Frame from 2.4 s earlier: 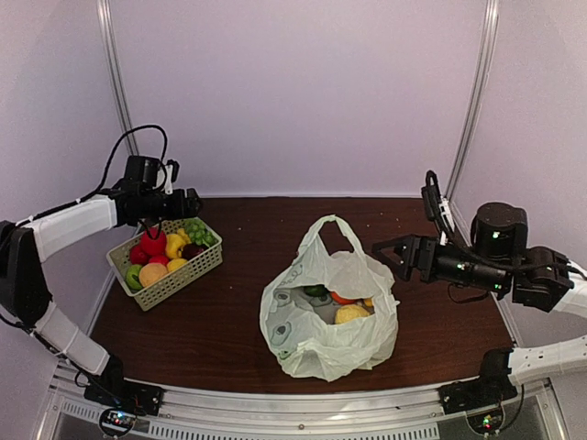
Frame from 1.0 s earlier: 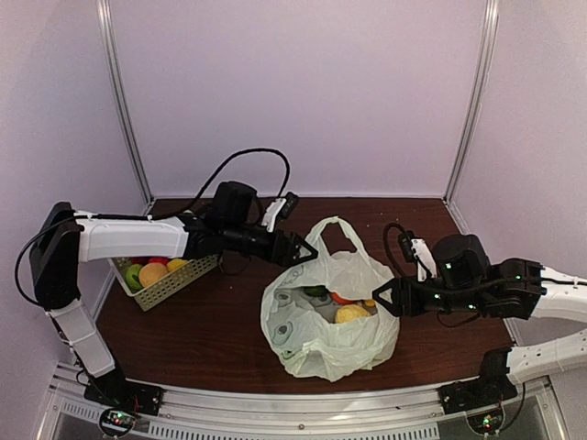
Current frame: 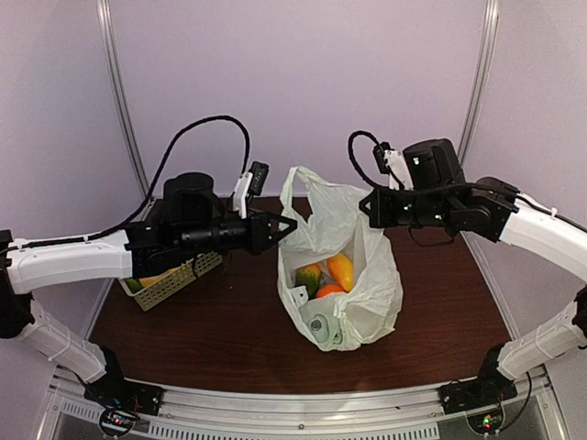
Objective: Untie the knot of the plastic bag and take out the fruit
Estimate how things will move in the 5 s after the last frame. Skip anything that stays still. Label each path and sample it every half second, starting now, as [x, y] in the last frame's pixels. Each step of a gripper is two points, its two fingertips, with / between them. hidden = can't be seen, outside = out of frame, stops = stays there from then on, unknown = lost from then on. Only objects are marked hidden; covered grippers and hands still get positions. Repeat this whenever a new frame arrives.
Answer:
pale green plastic bag: [338, 264] [333, 294] [329, 302] [330, 310] [338, 324] [339, 327] [335, 321] [333, 316] [330, 313] [327, 311] [332, 306]
orange: [330, 298] [328, 300] [325, 299] [324, 299] [326, 303] [330, 305] [327, 305] hidden hidden [314, 300] [316, 294]
green and orange papaya: [308, 280] [301, 292] [296, 297] [296, 299] [296, 303] [298, 307] [298, 307] [296, 306] [292, 305] [288, 302] [287, 298]
yellow-orange mango: [341, 271] [343, 285] [344, 289] hidden hidden [345, 293] hidden hidden hidden hidden [329, 281]
robot's left gripper: [296, 225]/[296, 225] [292, 271]/[292, 271] [282, 268]/[282, 268] [277, 269]/[277, 269] [273, 276]/[273, 276] [266, 289]/[266, 289] [269, 287]/[269, 287] [269, 287]/[269, 287] [269, 288]/[269, 288] [266, 287]/[266, 287] [271, 270]/[271, 270]
robot's right gripper: [362, 206]/[362, 206] [360, 235]/[385, 229] [345, 250]/[364, 241] [315, 306]/[334, 295] [336, 348]/[364, 331] [338, 347]/[374, 328] [321, 316]/[351, 302] [314, 309]/[347, 295] [310, 304]/[331, 294] [307, 296]/[326, 286] [313, 312]/[331, 300]

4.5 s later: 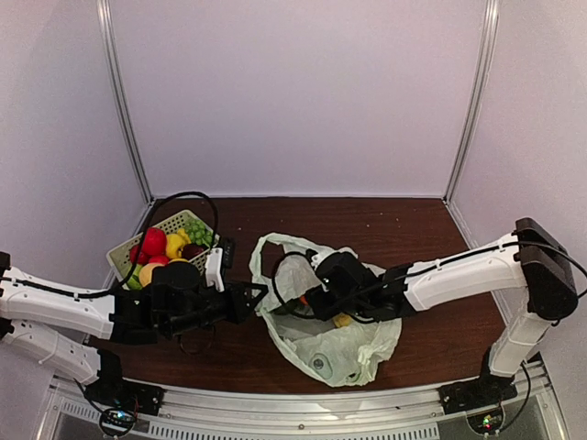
orange: [314, 300] [315, 295] [324, 285] [329, 267] [316, 267] [313, 268] [314, 267] [283, 218] [189, 222] [130, 252] [124, 257]
robot's left gripper: [266, 288]/[266, 288] [270, 271]/[270, 271] [271, 275]/[271, 275] [255, 265]/[282, 265] [286, 257]/[304, 259] [299, 261]/[324, 261] [308, 265]/[327, 264] [282, 220]/[301, 215] [179, 218]/[198, 207] [116, 256]/[135, 242] [114, 263]/[134, 250]
robot's right gripper: [307, 297]/[327, 288] [313, 310]/[331, 297] [323, 305]/[340, 292] [333, 279]/[349, 267] [319, 282]/[336, 267] [316, 285]/[332, 268] [313, 287]/[334, 266] [344, 265]/[374, 243] [356, 273]/[390, 254] [360, 275]/[394, 258] [360, 276]/[393, 260]

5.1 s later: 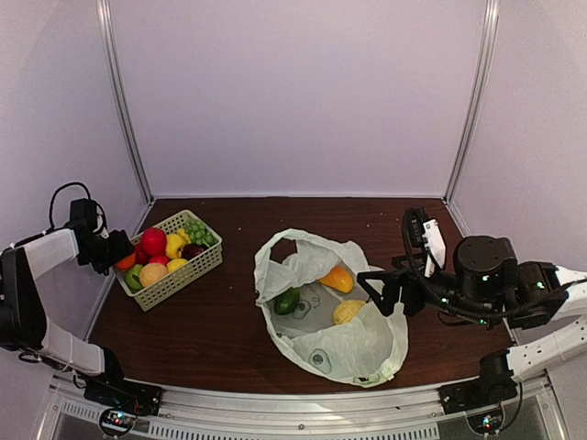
pale green plastic bag: [332, 308] [332, 308] [332, 308] [332, 308] [332, 308] [332, 311] [331, 308] [327, 299] [320, 304] [314, 308] [309, 307]
green and orange papaya: [288, 297] [288, 297] [288, 297] [288, 297] [288, 297] [288, 297] [288, 297] [287, 293] [283, 297] [278, 300] [276, 302]
robot's left gripper: [114, 261]/[133, 249] [113, 258]/[136, 242] [97, 245]/[123, 229] [165, 247]/[192, 243] [218, 250]/[236, 253] [244, 277]/[261, 283] [273, 287]/[282, 290] [268, 268]/[268, 268] [273, 289]/[273, 289] [259, 285]/[259, 285] [259, 287]/[259, 287]
robot's right gripper: [358, 278]/[392, 262] [349, 287]/[383, 269] [353, 290]/[385, 271] [328, 306]/[355, 290] [306, 324]/[331, 311] [295, 326]/[317, 316] [297, 319]/[318, 310] [318, 334]/[339, 326] [289, 306]/[316, 299] [273, 308]/[301, 299] [268, 306]/[292, 297]

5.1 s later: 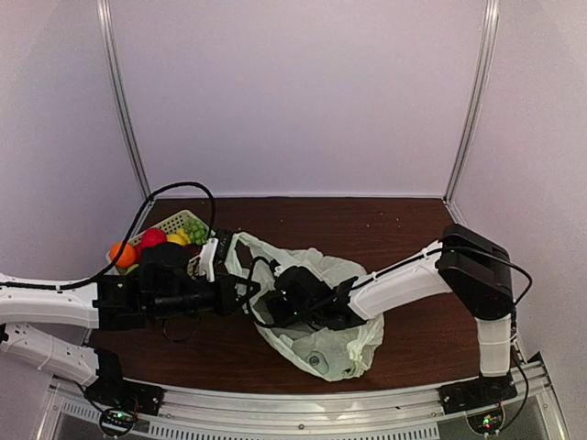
pale green plastic bag: [308, 306] [315, 303] [328, 312] [324, 322] [317, 321] [317, 318] [328, 321] [335, 330] [325, 336] [323, 342] [323, 344]
green and orange papaya: [275, 302] [286, 296] [293, 303] [288, 304] [290, 294] [294, 286] [291, 276] [277, 233] [304, 209] [304, 219] [299, 225]
wrinkled yellow pear: hidden hidden hidden [349, 340] [346, 334] [343, 328] hidden [357, 351] stops
robot's left gripper: [259, 287]/[259, 287] [254, 286]/[254, 286] [251, 283]/[251, 283] [282, 279]/[282, 279] [261, 274]/[261, 274] [253, 279]/[253, 279] [267, 281]/[267, 281] [282, 284]/[282, 284] [239, 248]/[263, 250] [265, 217]/[285, 217] [278, 221]/[297, 217]
robot's right gripper: [270, 305]/[289, 297] [277, 300]/[294, 292] [292, 316]/[308, 306] [285, 319]/[301, 307] [274, 300]/[292, 288] [297, 323]/[313, 309] [298, 304]/[314, 290] [276, 266]/[296, 254] [309, 231]/[330, 223] [310, 244]/[329, 233] [300, 257]/[318, 243]

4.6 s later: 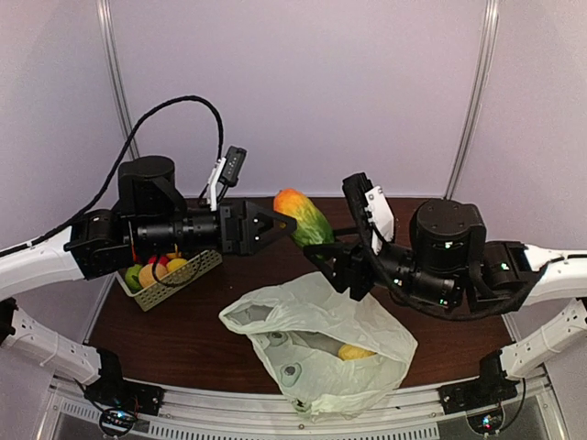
pale green plastic bag: [323, 344] [323, 344] [323, 345] [323, 346] [323, 346] [320, 344] [320, 342] [324, 339] [326, 337] [328, 335] [330, 327]
green and orange papaya: [304, 221] [298, 226] [295, 232] [266, 235] [224, 238] [194, 242] [175, 247] [170, 246] [175, 241] [178, 239] hidden
robot's left gripper: [273, 223]/[295, 224] [281, 220]/[295, 215] [284, 221]/[293, 216] [253, 220]/[264, 214] [209, 227]/[221, 221] [183, 233]/[197, 227] [159, 237]/[175, 235] [157, 228]/[174, 229] [164, 226]/[183, 229] [162, 225]/[190, 229] [182, 211]/[209, 212]
robot's right gripper: [306, 249]/[325, 237] [298, 260]/[316, 245] [293, 265]/[321, 242] [323, 298]/[354, 260] [301, 352]/[322, 307] [292, 348]/[311, 307] [295, 313]/[295, 313] [312, 281]/[312, 281] [318, 276]/[318, 276] [323, 268]/[323, 268] [336, 254]/[336, 254]

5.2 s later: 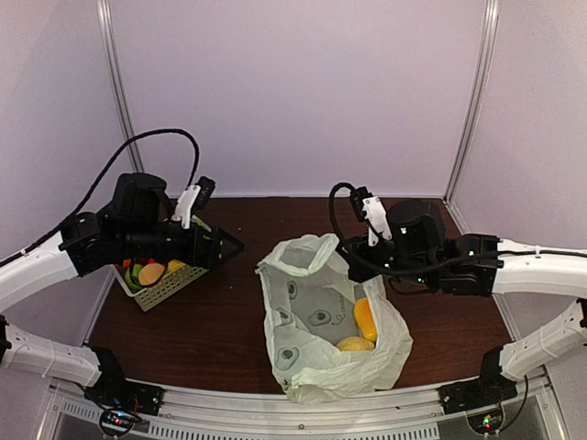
pale green plastic bag: [332, 322] [328, 323] [323, 326] [318, 329] [314, 333] [314, 331] [317, 309] [321, 298] [324, 302] stops
yellow-orange mango: [366, 319] [356, 315] [337, 314] [335, 312] [338, 310] [338, 310] [330, 300] [321, 297] [315, 303] stops
wrinkled yellow pear: [355, 348] [348, 348] [346, 347] [343, 346] [342, 345] [342, 345] [340, 329] [342, 315] [346, 307] [345, 307] hidden
robot's left gripper: [218, 240]/[242, 246] [248, 199]/[269, 210] [266, 219]/[287, 233] [271, 246]/[280, 253] [271, 254]/[271, 254] [271, 251]/[271, 251] [269, 245]/[269, 245] [264, 238]/[264, 238] [267, 270]/[267, 270] [259, 264]/[259, 264] [258, 267]/[258, 267]
robot's right gripper: [338, 246]/[338, 246] [327, 234]/[327, 234] [307, 233]/[307, 233] [301, 237]/[301, 237] [311, 256]/[341, 238] [335, 307]/[367, 285] [373, 288]/[373, 288] [361, 215]/[361, 215] [364, 262]/[384, 252] [319, 285]/[337, 268] [305, 304]/[324, 290]

